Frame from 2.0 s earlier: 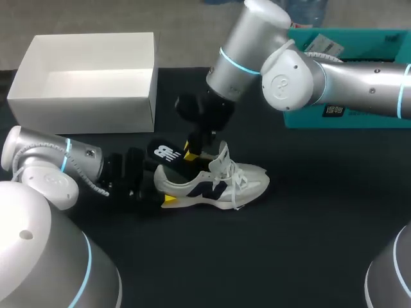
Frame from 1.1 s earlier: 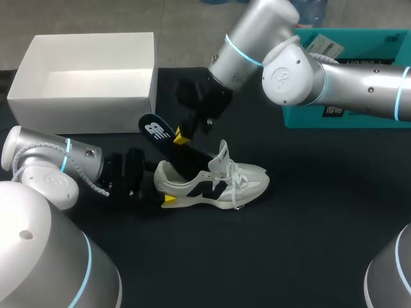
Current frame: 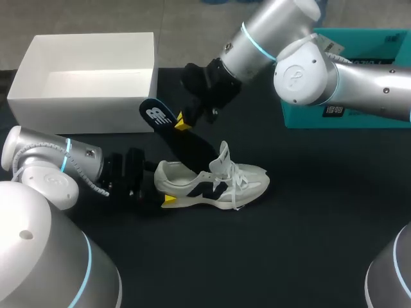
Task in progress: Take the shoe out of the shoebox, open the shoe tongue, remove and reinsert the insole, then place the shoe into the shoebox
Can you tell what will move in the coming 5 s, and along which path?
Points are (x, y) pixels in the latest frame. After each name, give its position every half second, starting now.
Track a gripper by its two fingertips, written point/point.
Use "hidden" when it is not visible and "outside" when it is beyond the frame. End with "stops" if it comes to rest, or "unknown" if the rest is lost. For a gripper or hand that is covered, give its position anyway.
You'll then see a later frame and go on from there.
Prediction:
black and blue insole: (184, 142) (184, 142) (185, 114) (202, 91) (225, 95) (229, 97) (245, 101) (260, 103) (269, 108) stops
robot's right gripper: (178, 128)/(178, 127) (177, 126)/(177, 126) (181, 103)/(181, 103) (200, 78)/(200, 78) (225, 82)/(225, 82) (230, 84)/(230, 84) (246, 85)/(246, 85) (263, 85)/(263, 85) (272, 91)/(272, 91) stops

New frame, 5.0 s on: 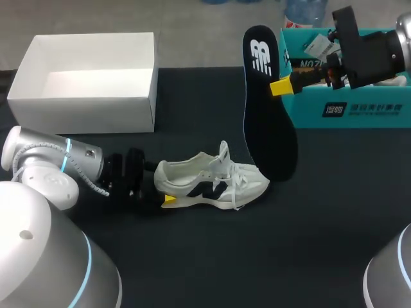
robot's left gripper: (173, 177)/(175, 199) (172, 176)/(173, 201) (170, 173)/(170, 198) (166, 174)/(166, 200) (164, 168)/(163, 195) (164, 168)/(164, 195) (161, 165)/(159, 192) (162, 158)/(159, 184) (163, 155)/(160, 183) (164, 152)/(160, 180) (164, 151)/(160, 178)

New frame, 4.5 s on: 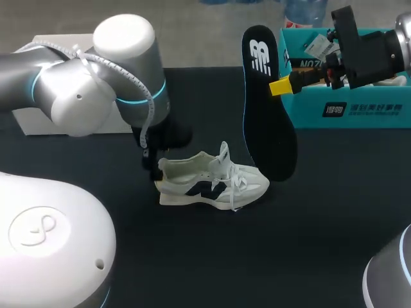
white sneaker: (211, 182) (211, 182) (211, 182) (211, 182) (211, 182) (210, 183) (209, 178) (205, 171) (203, 170) (205, 172) (210, 175)
robot's left gripper: (164, 152)/(160, 180) (164, 151)/(160, 178) (176, 146)/(171, 175) (195, 140)/(192, 164) (208, 149)/(206, 165) (205, 164)/(205, 166) (205, 162)/(204, 164) (202, 150)/(201, 152) (202, 152)/(199, 152) (210, 154)/(208, 154) (215, 159)/(213, 158)

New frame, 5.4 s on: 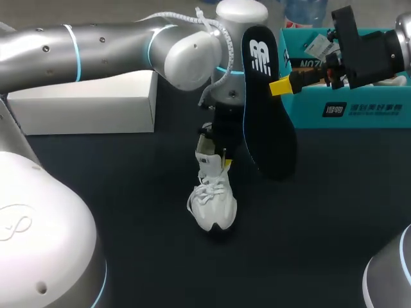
black and blue insole: (268, 107) (268, 107) (268, 107) (268, 107) (275, 94) (285, 90) (289, 89) (289, 86) (286, 83) (274, 80) (269, 84)
robot's left gripper: (224, 166)/(222, 166) (241, 161)/(222, 160) (243, 126)/(210, 133) (236, 120)/(205, 130) (245, 103)/(215, 119) (247, 88)/(223, 111) (242, 78)/(225, 106) (242, 71)/(233, 99) (248, 69)/(243, 95) (260, 76)/(257, 101) (272, 81)/(269, 97)
robot's right gripper: (271, 90)/(271, 90) (271, 90)/(271, 90) (271, 90)/(271, 90) (271, 90)/(271, 90) (273, 84)/(273, 84) (296, 69)/(296, 69) (300, 69)/(300, 70) (302, 64)/(302, 65) (295, 62)/(295, 63) (280, 57)/(280, 57) (272, 61)/(272, 61)

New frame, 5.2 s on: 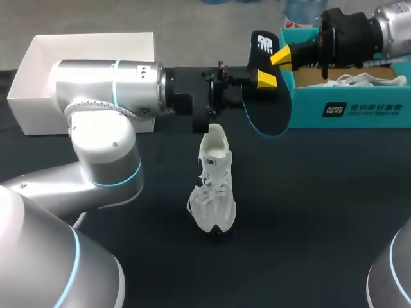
black and blue insole: (266, 85) (268, 87) (270, 88) (269, 88) (261, 83) (256, 79) (254, 76) (253, 75) (249, 74) (243, 74) (242, 73)
robot's left gripper: (275, 83)/(271, 99) (267, 82)/(265, 96) (265, 88)/(263, 97) (266, 91)/(266, 94) (258, 85)/(258, 88) (250, 79)/(250, 82) (250, 77)/(250, 79) (249, 74)/(249, 77) (243, 73)/(243, 76) (239, 70)/(239, 73) (238, 67)/(238, 69)
robot's right gripper: (271, 63)/(272, 63) (276, 66)/(276, 66) (276, 65)/(276, 65) (275, 61)/(276, 68) (286, 48)/(288, 77) (299, 65)/(298, 94) (303, 66)/(302, 96) stops

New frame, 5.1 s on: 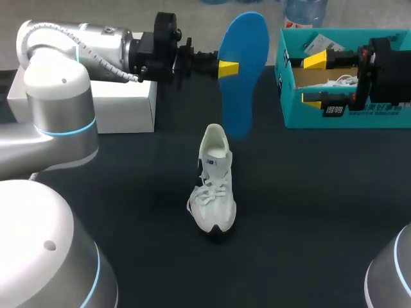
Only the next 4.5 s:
black and blue insole: (242, 73) (242, 76) (242, 84) (241, 91) (241, 100) (244, 100) (243, 97) (243, 94) stops
robot's left gripper: (238, 65)/(238, 67) (238, 63)/(238, 63) (239, 66)/(239, 65) (237, 71)/(237, 69) (239, 82)/(239, 80) (240, 81)/(240, 79) (242, 80)/(242, 77) (240, 77)/(239, 74) (242, 77)/(242, 75) (241, 73)/(241, 71)
robot's right gripper: (304, 66)/(302, 96) (304, 66)/(302, 96) (304, 66)/(302, 96) (304, 66)/(302, 96) (304, 66)/(302, 96) (293, 46)/(305, 81) (283, 31)/(308, 63) (278, 35)/(309, 61) (252, 34)/(292, 53) (232, 47)/(278, 57)

